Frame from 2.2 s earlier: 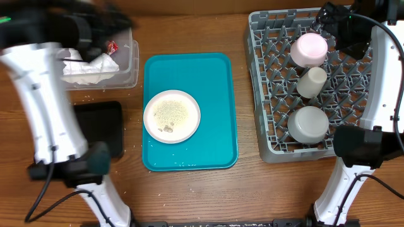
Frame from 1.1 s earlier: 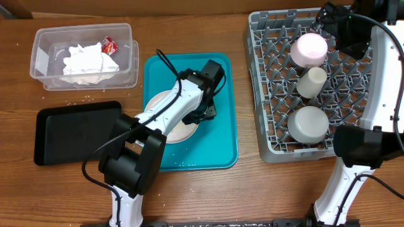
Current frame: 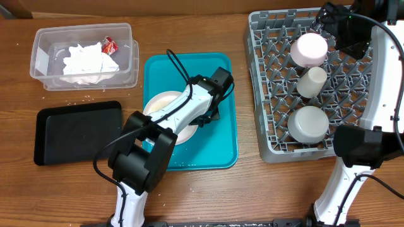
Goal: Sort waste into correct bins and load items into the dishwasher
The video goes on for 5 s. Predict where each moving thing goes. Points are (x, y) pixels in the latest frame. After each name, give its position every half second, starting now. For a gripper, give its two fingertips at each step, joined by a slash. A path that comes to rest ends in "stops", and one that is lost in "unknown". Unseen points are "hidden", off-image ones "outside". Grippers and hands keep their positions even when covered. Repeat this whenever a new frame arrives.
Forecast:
pale pink plate: (171, 119) (166, 115) (136, 113) (106, 118) (100, 122) (95, 116) (84, 113) (75, 112) (75, 110) (106, 109) (152, 108)
rice with food scraps: (170, 116) (165, 113) (135, 110) (105, 120) (96, 135) (93, 132) (90, 137) (88, 138) stops
robot's left gripper: (197, 119)/(198, 119) (192, 110)/(193, 110) (161, 100)/(161, 100) (125, 97)/(126, 97) (109, 93)/(109, 93) (89, 89)/(89, 88) (69, 90)/(69, 89) (52, 91)/(52, 91) (53, 91)/(53, 91) (111, 75)/(111, 74) (192, 84)/(192, 84)

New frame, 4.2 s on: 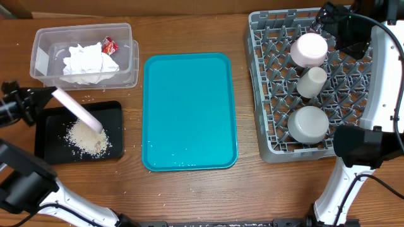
pale pink plate: (78, 110) (124, 109) (171, 108) (188, 109) (185, 110) (184, 110) (184, 110) (185, 113) (196, 88) (285, 20) (299, 23)
robot's left gripper: (58, 87)/(58, 87) (147, 81)/(148, 81) (214, 94)/(214, 94) (200, 109)/(220, 110) (148, 52)/(176, 40) (60, 56)/(88, 31) (52, 57)/(83, 33) stops
robot's right gripper: (311, 29)/(341, 48) (311, 29)/(341, 48) (312, 29)/(341, 48) (304, 25)/(331, 44) (255, 37)/(283, 51) (206, 87)/(227, 89) (205, 120)/(215, 120) (210, 119)/(214, 119) (225, 91)/(225, 91) (317, 30)/(317, 30) (330, 34)/(330, 34)

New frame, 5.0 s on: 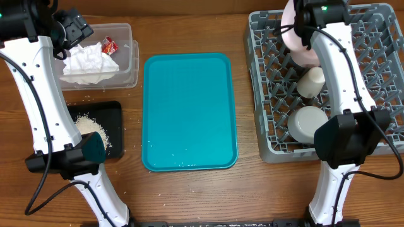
pale pink plate: (299, 23) (295, 26) (291, 29) (287, 38) stops
robot's right gripper: (330, 34)/(330, 34) (319, 37)/(319, 37) (320, 35)/(321, 35) (312, 43)/(318, 45) outside/(354, 18) (331, 44)/(374, 62) (334, 110)/(377, 124) (381, 157)/outside (373, 169)/outside (342, 144)/(378, 154) (302, 133)/(336, 128)

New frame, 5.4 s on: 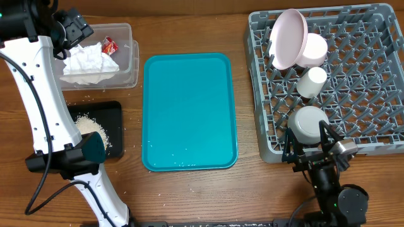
robot's left gripper: (52, 57)/(83, 33) (52, 57)/(83, 33) (52, 57)/(83, 33) (52, 57)/(83, 33) (52, 57)/(83, 33) (52, 57)/(83, 33) (55, 59)/(88, 40) (78, 92)/(114, 79) (88, 130)/(123, 120) (101, 137)/(133, 130) (102, 136)/(134, 129)
robot's right gripper: (288, 129)/(320, 121) (293, 126)/(324, 121) (297, 127)/(329, 127) stops

